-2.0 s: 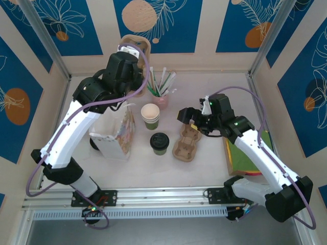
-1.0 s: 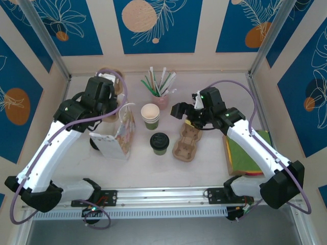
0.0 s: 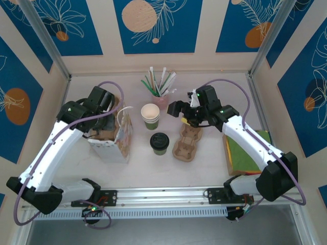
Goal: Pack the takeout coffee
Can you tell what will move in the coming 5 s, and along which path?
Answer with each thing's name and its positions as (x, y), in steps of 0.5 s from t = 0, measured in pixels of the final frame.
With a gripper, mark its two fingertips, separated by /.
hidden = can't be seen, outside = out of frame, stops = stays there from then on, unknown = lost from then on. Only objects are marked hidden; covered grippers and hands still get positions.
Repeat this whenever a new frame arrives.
brown pulp cup carrier: (108, 119) (109, 122) (109, 123) (109, 123) (111, 123) (114, 122) (114, 123) (114, 124) (115, 126) (115, 128) (116, 129)
robot's left gripper: (103, 121)/(109, 122) (104, 125)/(110, 125) (106, 126)/(111, 127) (106, 129)/(112, 129) (109, 126)/(114, 127) (115, 125)/(119, 126) (116, 126)/(121, 127) (115, 127)/(120, 128) (116, 131)/(120, 133) (116, 135)/(120, 136) (116, 136)/(120, 138)
robot's right gripper: (168, 112)/(182, 119) (169, 111)/(183, 118) (171, 110)/(184, 118) (172, 110)/(185, 118) (172, 110)/(185, 118) (174, 110)/(186, 118) (175, 110)/(187, 119) (175, 110)/(187, 118) (176, 109)/(188, 118) stops

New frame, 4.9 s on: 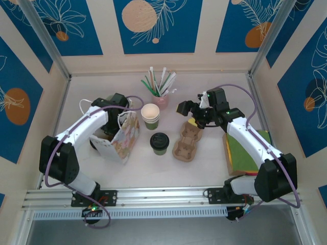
robot's left gripper: (116, 136)/(120, 137) (117, 138)/(121, 139) (118, 138)/(122, 139) (118, 140)/(123, 141) (119, 141)/(123, 142) (120, 142)/(124, 143) (120, 142)/(124, 143) (120, 142)/(124, 143) (120, 144)/(124, 145) stops

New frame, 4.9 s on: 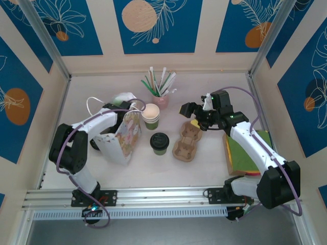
robot's left gripper: (119, 143)/(126, 145) (116, 144)/(126, 146) (113, 141)/(125, 142) (111, 134)/(124, 135) (110, 130)/(123, 131) (110, 130)/(124, 132) (109, 130)/(124, 132) (109, 128)/(124, 129) (108, 126)/(125, 127) (108, 124)/(126, 125) (108, 122)/(127, 123)

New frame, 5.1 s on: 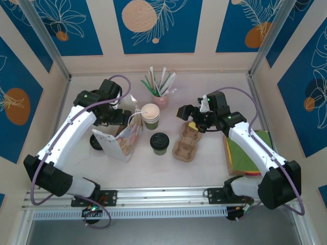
brown pulp cup carrier: (123, 133) (123, 133) (123, 133) (123, 133) (123, 133) (127, 132) (130, 133) stops
printed paper bag: (118, 128) (118, 128) (118, 128) (118, 128) (118, 128) (123, 125) (126, 125) stops
robot's left gripper: (108, 121)/(127, 122) (108, 118)/(127, 118) (107, 116)/(128, 116) (107, 114)/(126, 113) (120, 114)/(135, 115) (129, 105)/(142, 104) (127, 103)/(142, 102) (118, 102)/(131, 100) (122, 102)/(134, 100) (126, 100)/(137, 96) (133, 100)/(142, 96)

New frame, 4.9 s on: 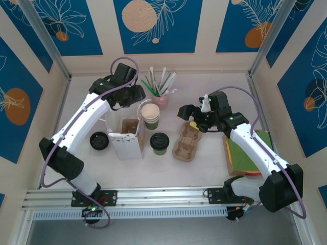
robot's left gripper: (132, 100)/(141, 96) (136, 97)/(139, 95) (137, 95)/(137, 95) (131, 93)/(132, 93) (124, 89)/(140, 87) (127, 88)/(151, 88) (152, 107)/(174, 110) (161, 123)/(181, 126) (162, 128)/(181, 131) (151, 136)/(169, 138) (151, 136)/(169, 139)
robot's right gripper: (178, 115)/(191, 123) (178, 115)/(191, 124) (178, 115)/(191, 124) (178, 115)/(191, 124) (179, 116)/(191, 124) (181, 118)/(194, 126) (195, 119)/(208, 128) (202, 127)/(215, 137) (202, 129)/(214, 138) (199, 129)/(210, 138) (198, 128)/(209, 138)

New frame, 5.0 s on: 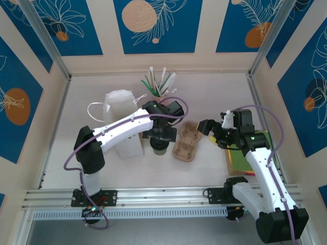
robot's left gripper: (151, 136)/(169, 139) (153, 131)/(169, 139) (154, 131)/(168, 141) (154, 132)/(166, 142) (152, 133)/(164, 145) (153, 135)/(164, 146) (152, 136)/(163, 147) (152, 137)/(163, 147) (150, 138)/(163, 146) (150, 139)/(165, 145) (151, 136)/(166, 143)
robot's right gripper: (198, 128)/(209, 138) (197, 128)/(209, 137) (197, 128)/(209, 137) (195, 129)/(206, 138) (192, 131)/(204, 139) (192, 131)/(204, 139) (192, 131)/(203, 140) (192, 131)/(204, 140) (192, 131)/(203, 139) (191, 131)/(203, 140) (188, 134)/(200, 141)

